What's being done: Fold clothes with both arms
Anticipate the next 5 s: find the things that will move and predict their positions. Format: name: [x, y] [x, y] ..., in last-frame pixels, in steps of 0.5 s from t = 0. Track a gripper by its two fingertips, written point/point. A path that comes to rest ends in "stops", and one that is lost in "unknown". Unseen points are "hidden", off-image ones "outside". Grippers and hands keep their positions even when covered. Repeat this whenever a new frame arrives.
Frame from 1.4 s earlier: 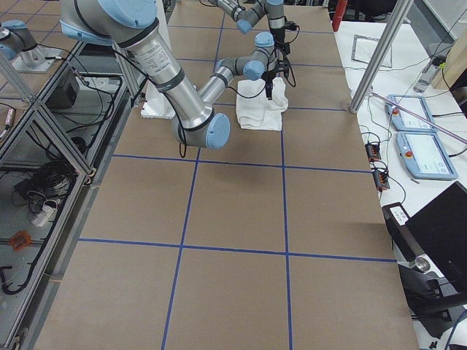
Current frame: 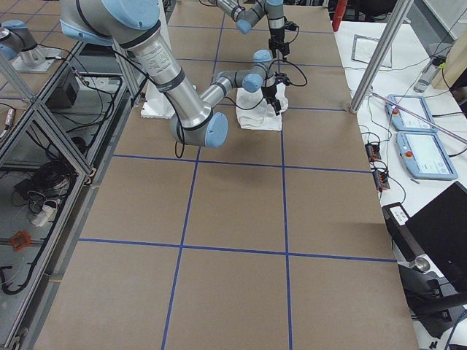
robot's left gripper: [274, 59]/[284, 62] [274, 59]/[284, 63] [273, 54]/[281, 57] [277, 33]/[280, 39] [284, 3]/[283, 12] outside outside outside outside stops
robot's right gripper: [270, 107]/[277, 115] [286, 121]/[296, 129] [301, 124]/[311, 134] [310, 151]/[321, 165] [303, 191]/[317, 209] [284, 212]/[295, 235] [282, 216]/[293, 239] [275, 214]/[281, 239] [273, 212]/[275, 238] [260, 220]/[260, 246] [253, 221]/[252, 247]

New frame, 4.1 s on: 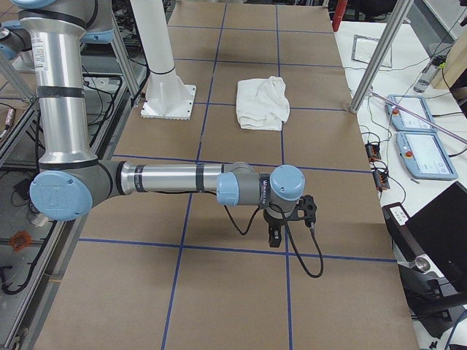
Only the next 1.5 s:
robot's right gripper: [271, 215]/[272, 241] [255, 220]/[255, 246] stops

